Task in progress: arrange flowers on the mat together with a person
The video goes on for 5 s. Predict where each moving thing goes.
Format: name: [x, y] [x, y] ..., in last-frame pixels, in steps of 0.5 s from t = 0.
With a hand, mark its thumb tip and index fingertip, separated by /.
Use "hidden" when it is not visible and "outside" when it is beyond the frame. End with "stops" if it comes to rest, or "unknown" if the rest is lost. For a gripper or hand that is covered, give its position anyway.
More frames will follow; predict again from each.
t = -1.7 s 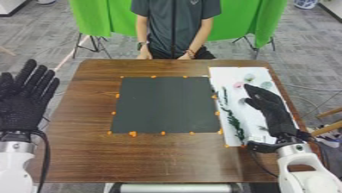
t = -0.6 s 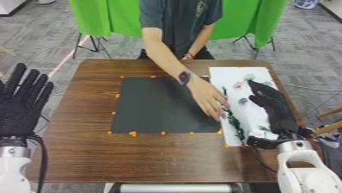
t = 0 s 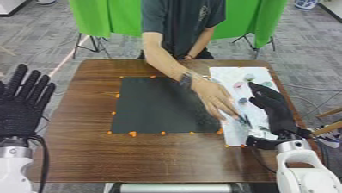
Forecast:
leafy green sprig: [237, 116] [190, 117] [144, 117] [135, 117] stops
thin branching stem with buds: [278, 130] [278, 130] [278, 130] [278, 130] [278, 130] [278, 130] [278, 131] [279, 131] [271, 122] [239, 108] [194, 105]
left robot hand: [0, 83]/[23, 66] [2, 86]/[26, 71] [4, 88]/[29, 75] [5, 90]/[29, 78] [6, 92]/[29, 80] [10, 94]/[34, 82] [15, 95]/[39, 83] [22, 95]/[44, 84] [25, 95]/[48, 85] [30, 94]/[52, 84] [36, 93]/[57, 84]
right robot hand: [250, 99]/[249, 83] [252, 100]/[251, 84] [254, 101]/[254, 86] [266, 102]/[270, 88] [281, 103]/[289, 92] [278, 118]/[292, 107] [279, 129]/[295, 119] [284, 136]/[290, 127] [281, 130]/[273, 123] [247, 115]/[241, 108] [203, 111]/[199, 106]
human hand on the left: [232, 101]/[239, 116] [189, 102]/[191, 116] [145, 103]/[143, 116] [139, 82]/[135, 92] [142, 57]/[137, 61] stops

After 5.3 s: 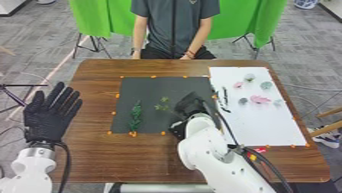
thin branching stem with buds: [170, 108] [160, 114] [162, 113] [163, 114] [163, 115] [163, 116] [157, 122] [157, 121] stops
right robot hand: [180, 113]/[176, 108] [168, 118]/[165, 110] [172, 115]/[162, 110] [169, 117]/[160, 111] [176, 121]/[167, 114] [173, 127]/[165, 120] [167, 131]/[159, 125] [169, 130]/[160, 124] [170, 129]/[163, 122] [169, 129]/[165, 120] [185, 110]/[183, 95]

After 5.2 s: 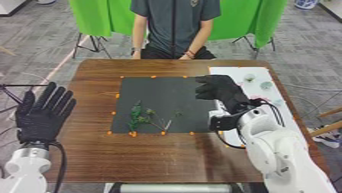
dark green forked sprig: [221, 99] [221, 99] [221, 99] [216, 98] [202, 102] [190, 115] stops
round grey-blue flower: hidden hidden [243, 101] [243, 101] [243, 101] [243, 101] [243, 101] [243, 101] [243, 102] [244, 104] [237, 106]
left robot hand: [30, 93]/[52, 84] [15, 93]/[38, 82] [12, 93]/[36, 82] [14, 94]/[38, 83] [17, 94]/[41, 84] [19, 95]/[43, 85] [22, 95]/[46, 85] [25, 96]/[48, 86] [28, 97]/[51, 86] [32, 98]/[54, 88] [32, 98]/[53, 88]
right robot hand: [196, 96]/[196, 79] [232, 78]/[240, 59] [249, 79]/[258, 61] [247, 81]/[254, 63] [243, 82]/[248, 63] [241, 86]/[244, 68] [241, 94]/[242, 77] [242, 103]/[240, 86] [243, 108]/[240, 94] [245, 109]/[243, 100] [238, 110]/[236, 102]
human hand on the left: [140, 57]/[137, 62] [140, 57]/[137, 62] [163, 58]/[164, 63] [199, 65]/[204, 74] [201, 85]/[201, 95] [187, 105]/[185, 113] [174, 87]/[172, 93] [161, 69]/[160, 74] [153, 58]/[153, 62] [153, 58]/[153, 62] [151, 58]/[150, 62]

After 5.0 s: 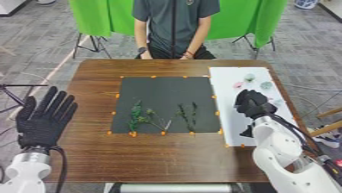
round grey-blue flower: [237, 106] [185, 95] [138, 102] [122, 111] [120, 114] [124, 115] stops
left robot hand: [32, 98]/[53, 88] [34, 98]/[55, 89] [44, 95]/[64, 87] [52, 93]/[73, 85] [58, 94]/[79, 86] [56, 94]/[77, 87] [42, 98]/[65, 89] [34, 97]/[58, 89] [37, 95]/[58, 87] [39, 92]/[59, 83] [36, 95]/[57, 86]
right robot hand: [238, 110]/[236, 102] [187, 98]/[184, 90] [141, 105]/[137, 96] [124, 114]/[120, 104] [122, 118]/[118, 106] [125, 116]/[122, 100] [143, 102]/[140, 84] [201, 84]/[193, 65] [234, 89]/[239, 67] [253, 95]/[266, 71] [269, 99]/[286, 75]
human hand on the left: [151, 58]/[150, 62] [151, 58]/[150, 62] [151, 58]/[150, 62] [151, 58]/[150, 62] [151, 58]/[150, 62] [151, 58]/[150, 62] [151, 58]/[150, 62] [151, 58]/[150, 62] [155, 53]/[154, 58] [161, 45]/[160, 52] [219, 70]/[223, 81]

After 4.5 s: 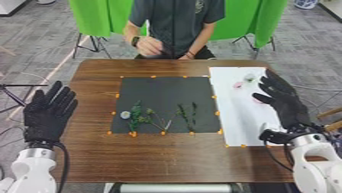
large pink flower: [262, 100] [262, 100] [218, 87] [155, 85] [136, 96] stops
pale blue star-shaped flower: hidden hidden [278, 103] [278, 103] [278, 103] hidden [278, 103] [276, 104] [267, 107] [239, 103] [208, 106]
left robot hand: [39, 92]/[59, 83] [36, 95]/[57, 86] [35, 97]/[56, 88] [34, 95]/[56, 86] [33, 92]/[56, 84] [35, 92]/[57, 83] [42, 92]/[64, 84] [50, 91]/[72, 84] stops
right robot hand: [253, 95]/[266, 71] [269, 99]/[286, 75] [283, 106]/[304, 84] [254, 106]/[272, 86] [230, 94]/[242, 72] [252, 86]/[259, 58] [268, 94]/[276, 71] [273, 106]/[278, 91] [265, 111]/[266, 102] [238, 108]/[239, 98] [209, 110]/[208, 100]
human hand on the left: [161, 45]/[160, 52] [219, 70]/[223, 81] [212, 78]/[216, 87] [150, 80]/[149, 87] [131, 74]/[127, 81] [137, 52]/[132, 57] [146, 57]/[140, 60] stops

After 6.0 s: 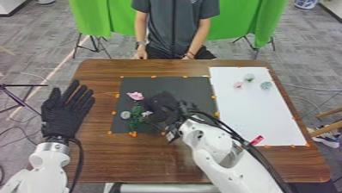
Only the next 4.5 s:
pale blue star-shaped flower: [147, 114] [148, 112] [149, 111] [151, 112] [152, 114] [152, 120] [156, 124] stops
left robot hand: [56, 90]/[76, 82] [55, 88]/[76, 81] [55, 87]/[75, 80] [56, 85]/[75, 78] [58, 84]/[75, 76] [55, 83]/[73, 76] [51, 85]/[71, 78] [42, 87]/[63, 79] [29, 87]/[53, 78] [22, 85]/[49, 75]
right robot hand: [150, 117]/[145, 107] [151, 116]/[145, 106] [151, 115]/[146, 106] [152, 116]/[146, 106] [152, 118]/[146, 108] [153, 121]/[148, 108] [158, 109]/[160, 86] [205, 89]/[207, 68] [256, 89]/[259, 67] [269, 88]/[276, 68]
human hand on the left: [146, 57]/[141, 61] [146, 57]/[141, 61] [146, 57]/[141, 61] [146, 57]/[141, 61] [146, 57]/[141, 61] [146, 57]/[141, 61] [149, 46]/[144, 48] [158, 2]/[154, 0] outside outside

